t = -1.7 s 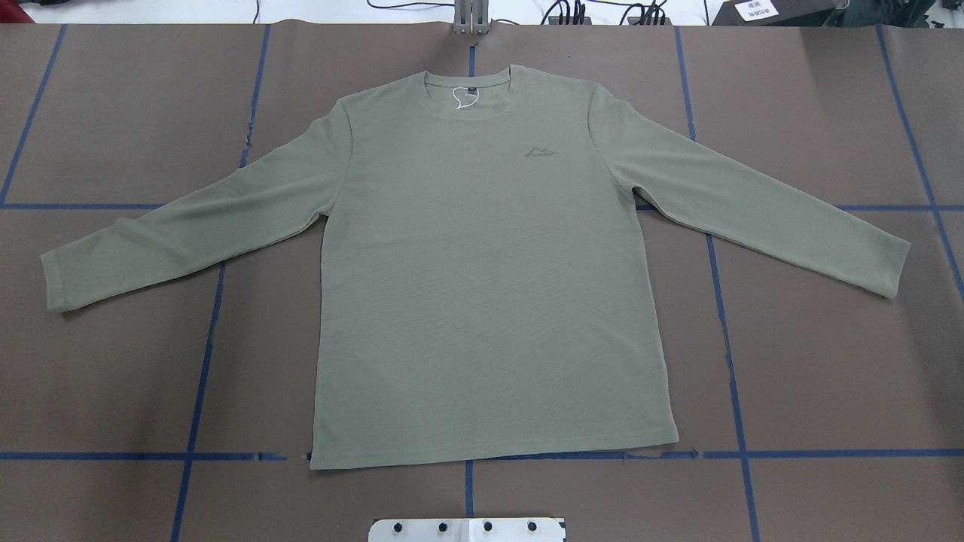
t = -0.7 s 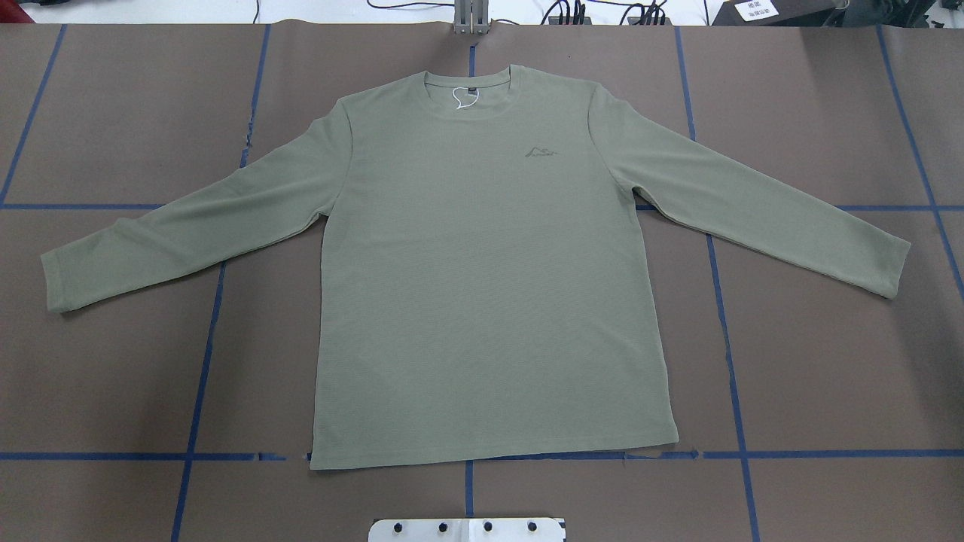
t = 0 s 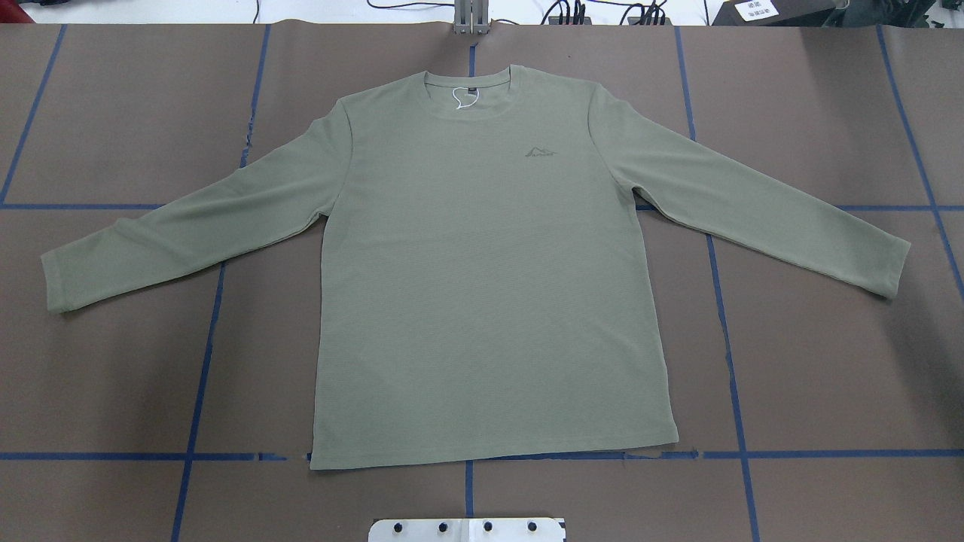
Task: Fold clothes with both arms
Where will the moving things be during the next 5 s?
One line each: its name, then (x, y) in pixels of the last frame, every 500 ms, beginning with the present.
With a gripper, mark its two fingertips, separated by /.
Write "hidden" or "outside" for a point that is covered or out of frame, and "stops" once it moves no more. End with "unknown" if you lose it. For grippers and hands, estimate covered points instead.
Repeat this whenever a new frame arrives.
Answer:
robot's right gripper: outside (958, 208)/outside (921, 227)/(962, 215) (882, 242)/(924, 230) (886, 259)/(928, 247) (880, 269)/(922, 257) (878, 271)/(915, 259) (884, 270)/(898, 265) (888, 266)/(890, 266) (874, 256)/(875, 255) (781, 189)/(782, 189)

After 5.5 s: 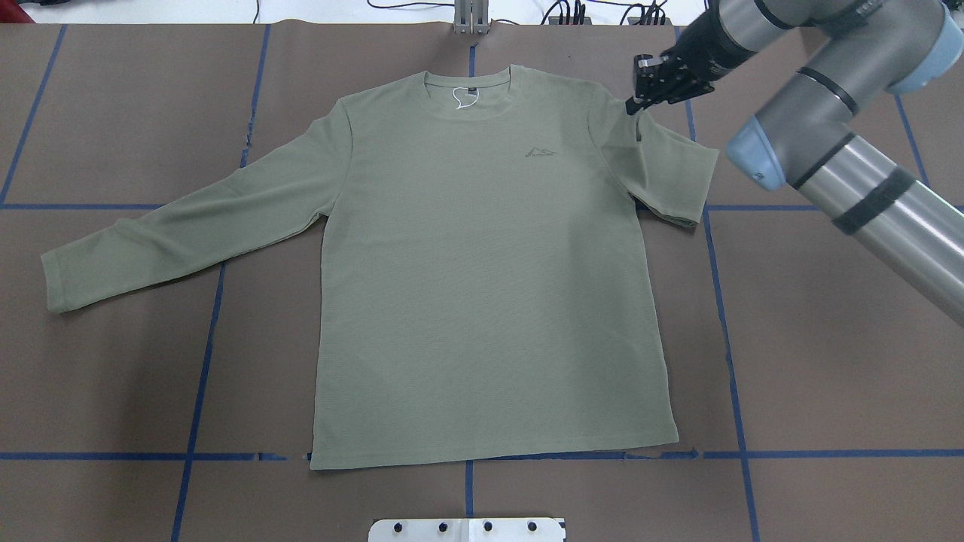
robot's left gripper: outside outside outside outside outside outside outside outside/(10, 213) (12, 254)/(64, 242) (20, 275)/(74, 266) (23, 283)/(76, 274)
robot's right gripper: (629, 111)/(631, 111) (481, 64)/(483, 64) (354, 130)/(356, 130) (354, 174)/(356, 174) (325, 136)/(332, 135) (282, 140)/(332, 131) (294, 153)/(355, 147) (351, 145)/(416, 142) (486, 156)/(552, 154) (547, 171)/(612, 169) (549, 171)/(614, 168)

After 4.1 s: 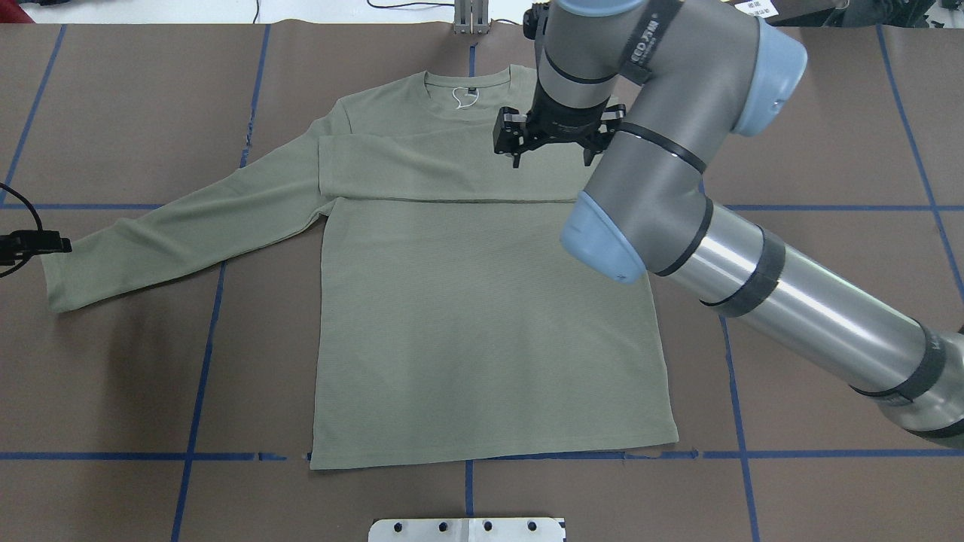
green long-sleeve shirt: (444, 271) (444, 271) (444, 271) (444, 271) (444, 271) (451, 271) (469, 271) (474, 270) (484, 271) stops
robot's left gripper: (13, 258)/(66, 247) (22, 279)/(76, 270) (24, 283)/(75, 275) (41, 280)/(69, 276) (61, 273)/(63, 273) (96, 250)/(98, 249) (192, 183)/(195, 182) (295, 101)/(297, 100) (452, 33)/(454, 31) (535, 116)/(537, 115) (548, 158)/(550, 157)
robot's right gripper: (513, 162)/(578, 160) (549, 172)/(613, 169) (549, 170)/(614, 168) (549, 168)/(614, 166) (553, 169)/(618, 168) (604, 183)/(670, 184) (677, 220)/(744, 219) (735, 240)/(804, 239) stops

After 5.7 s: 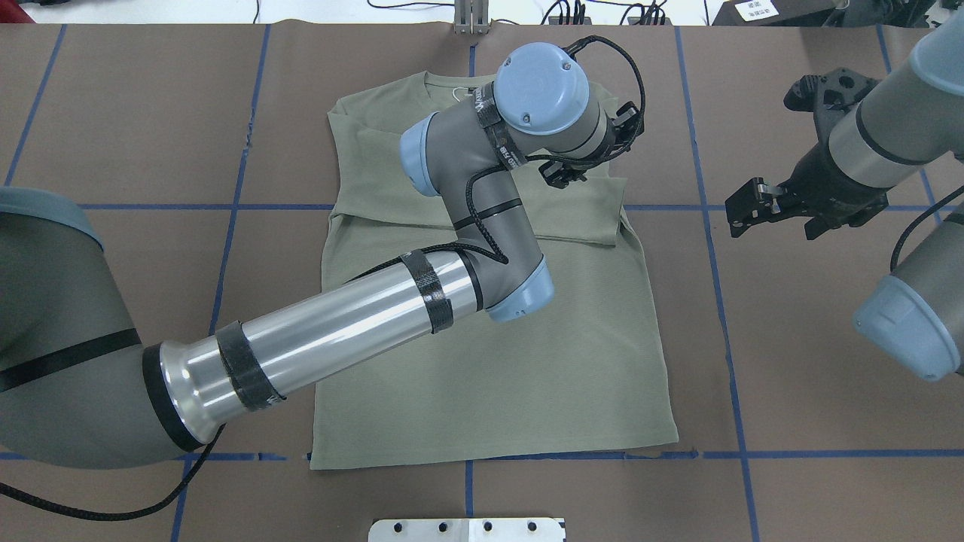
robot's left gripper: (585, 172)/(620, 148) (539, 169)/(590, 140) (433, 187)/(488, 169) (299, 224)/(361, 217) (265, 229)/(332, 224) stops
robot's right gripper: (734, 231)/(803, 233) (735, 233)/(804, 236) (689, 269)/(755, 274) (636, 334)/(700, 338) (629, 400)/(689, 402) (632, 421)/(691, 422) (637, 425)/(691, 425) (645, 431)/(699, 432) (646, 435)/(692, 436) (650, 436)/(685, 437) (662, 435)/(663, 435)

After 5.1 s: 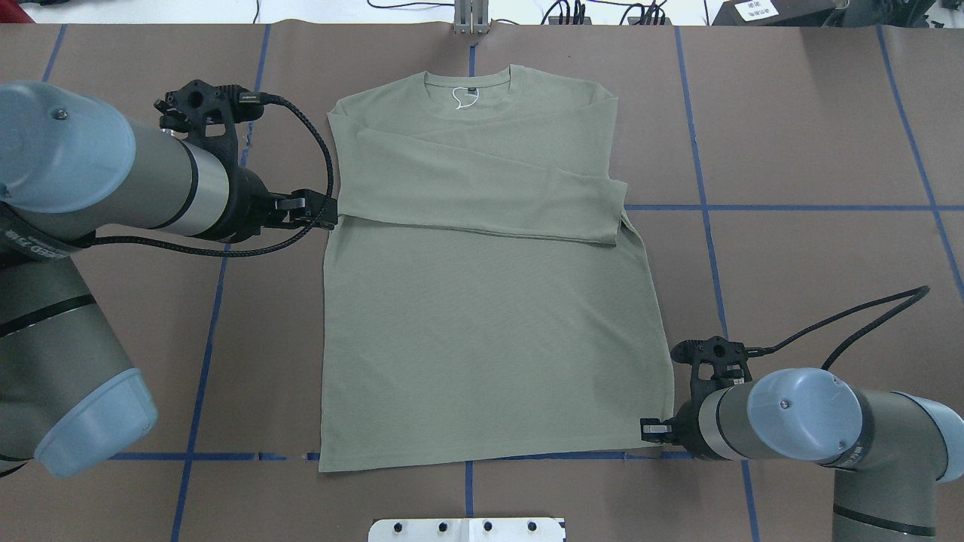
green long-sleeve shirt: (488, 274) (488, 274) (487, 273) (486, 272) (485, 271) (485, 271) (485, 271) (485, 271) (483, 270) (484, 290) (488, 330)
robot's left gripper: (262, 225)/(329, 221) (273, 269)/(338, 260) (318, 413)/(381, 396) (311, 442)/(373, 424) (298, 442)/(355, 425) (300, 448)/(353, 433) (304, 461)/(354, 447) (313, 467)/(348, 458) (332, 466)/(336, 465) (321, 468)/(325, 467) (323, 524)/(327, 523)
robot's right gripper: (660, 434)/(662, 435) (653, 427)/(654, 427) (651, 408)/(653, 408) (650, 399)/(651, 400) (647, 398)/(649, 398) (646, 396)/(648, 396) (646, 394)/(648, 394) (646, 392)/(648, 393) (647, 391)/(649, 391) (658, 392)/(660, 393) (701, 456)/(703, 456)

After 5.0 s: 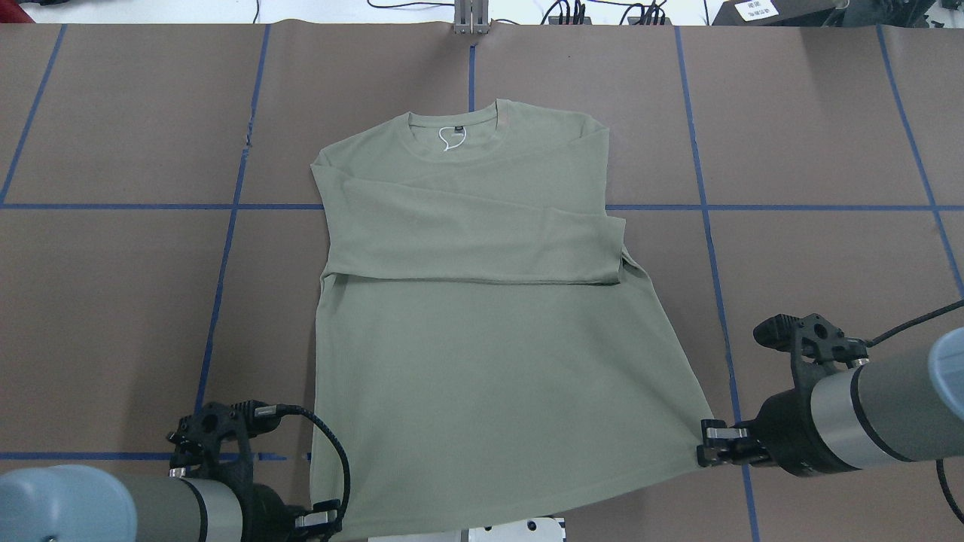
green long-sleeve shirt: (488, 330) (481, 343) (478, 284) (476, 253) (475, 247) (474, 243) stops
robot's left gripper: (323, 519)/(327, 518) (314, 540)/(318, 539) (289, 372)/(293, 371) (305, 262)/(308, 261) (293, 210)/(296, 209) (295, 187)/(298, 186) (306, 165)/(309, 165) (305, 163)/(308, 162) (301, 163)/(324, 156) (289, 160)/(342, 143) (291, 157)/(347, 138)
robot's right gripper: (698, 451)/(700, 452) (706, 435)/(708, 435) (639, 293)/(641, 294) (609, 181)/(611, 182) (613, 148)/(615, 148) (610, 132)/(612, 133) (589, 118)/(591, 118) (584, 113)/(585, 114) (575, 111)/(589, 116) (564, 121)/(614, 138) (614, 210)/(664, 224)

